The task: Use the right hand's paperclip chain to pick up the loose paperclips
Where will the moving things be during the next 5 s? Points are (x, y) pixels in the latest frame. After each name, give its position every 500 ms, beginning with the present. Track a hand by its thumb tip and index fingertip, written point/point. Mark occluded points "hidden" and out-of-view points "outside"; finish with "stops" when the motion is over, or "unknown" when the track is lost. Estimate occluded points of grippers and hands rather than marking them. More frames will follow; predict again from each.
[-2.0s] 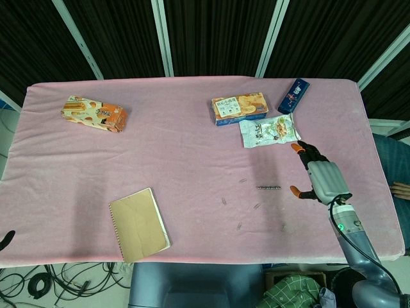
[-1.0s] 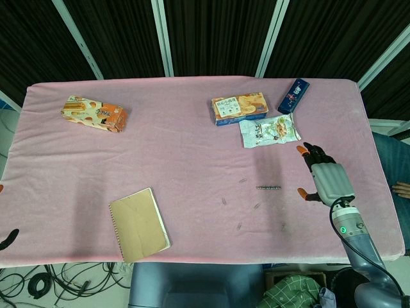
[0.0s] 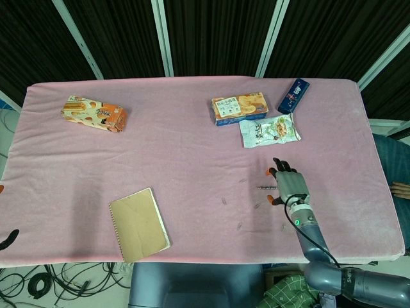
right robot hand: (268, 196)/(267, 174) (254, 189)/(252, 171) (258, 191)/(257, 179) (258, 191)/(258, 182) (258, 191)/(258, 184) (258, 190)/(258, 186) (259, 190)/(259, 187) (261, 189)/(262, 187) (263, 189)/(264, 187) (261, 187)/(262, 184) (256, 183)/(256, 180)

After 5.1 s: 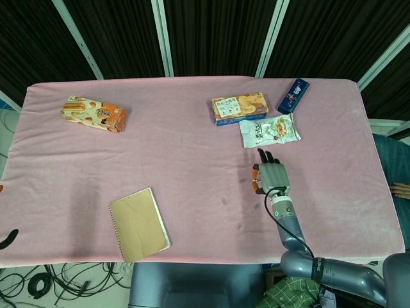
short metal chain: (264, 181) (257, 180) (251, 180) (245, 185) (240, 196) (235, 204) (238, 201) (243, 201) (255, 203) (259, 204) (262, 205)
silver paperclip: (243, 180) (243, 180) (240, 180) (235, 186) (229, 198) (224, 207) (225, 203) (231, 204) (244, 205) (249, 206) (251, 207)
silver paperclip: (224, 201) (224, 201) (224, 201) (224, 201) (224, 201) (224, 201) (225, 200) (231, 200) (244, 202) (249, 203) (251, 205)
right robot hand: (254, 182)/(254, 179) (248, 181)/(248, 178) (242, 181)/(242, 178) (237, 187)/(237, 184) (231, 198)/(232, 195) (228, 207)/(227, 204) (229, 203)/(229, 200) (235, 204)/(235, 201) (248, 206)/(249, 202) (253, 207)/(254, 203) (256, 208)/(256, 205)

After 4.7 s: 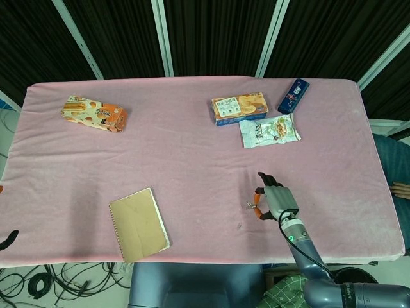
short metal chain: (261, 205) (262, 206) (254, 217) (250, 222) (250, 225) (248, 228) (248, 229) (249, 228) (252, 225) (268, 221) (279, 219)
silver paperclip: (250, 207) (252, 208) (243, 219) (240, 223) (240, 227) (238, 229) (238, 231) (238, 230) (242, 227) (258, 222) (270, 221)
silver paperclip: (250, 204) (251, 206) (242, 216) (239, 221) (239, 224) (237, 227) (236, 228) (237, 227) (240, 225) (256, 220) (268, 218)
silver paperclip: (252, 207) (252, 209) (243, 219) (240, 223) (240, 226) (238, 229) (237, 230) (238, 229) (241, 227) (257, 222) (269, 221)
silver paperclip: (239, 226) (239, 226) (239, 226) (239, 226) (239, 227) (237, 230) (237, 231) (237, 230) (241, 228) (258, 223) (269, 222)
right robot hand: (255, 207)/(256, 204) (256, 209)/(256, 206) (249, 219)/(249, 216) (244, 225)/(243, 222) (245, 228)/(245, 225) (243, 232)/(242, 228) (243, 232)/(242, 229) (243, 232)/(242, 228) (247, 228)/(247, 225) (263, 224)/(263, 221) (275, 223)/(275, 219)

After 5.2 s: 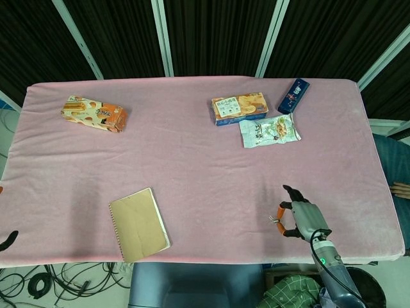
short metal chain: (283, 219) (286, 223) (289, 225) (292, 225) (289, 217) (291, 193) (291, 187) (287, 189) (279, 195) (271, 199) (265, 206)
silver paperclip: (274, 221) (277, 224) (281, 226) (283, 226) (281, 218) (282, 194) (282, 186) (278, 189) (270, 195) (265, 198) hidden
silver paperclip: (272, 218) (273, 222) (278, 223) (280, 223) (279, 216) (280, 191) (280, 184) (276, 188) (269, 194) (264, 196) hidden
silver paperclip: (272, 221) (275, 224) (280, 226) (281, 226) (280, 217) (281, 193) (281, 186) (277, 189) (269, 195) (265, 198) hidden
silver paperclip: (273, 222) (276, 225) (280, 226) (282, 227) (281, 219) (282, 194) (282, 187) (277, 190) (269, 196) (265, 198) hidden
silver paperclip: (284, 227) (284, 227) (283, 228) (283, 227) (281, 219) (282, 194) (283, 187) (278, 190) (270, 196) (265, 198) hidden
right robot hand: (278, 223)/(279, 219) (281, 226)/(282, 222) (286, 228)/(287, 224) (289, 228)/(290, 225) (286, 219)/(287, 216) (286, 195)/(286, 192) (285, 188)/(286, 185) (281, 191)/(281, 187) (271, 196)/(271, 193) (262, 201)/(261, 191) (254, 207)/(249, 180)

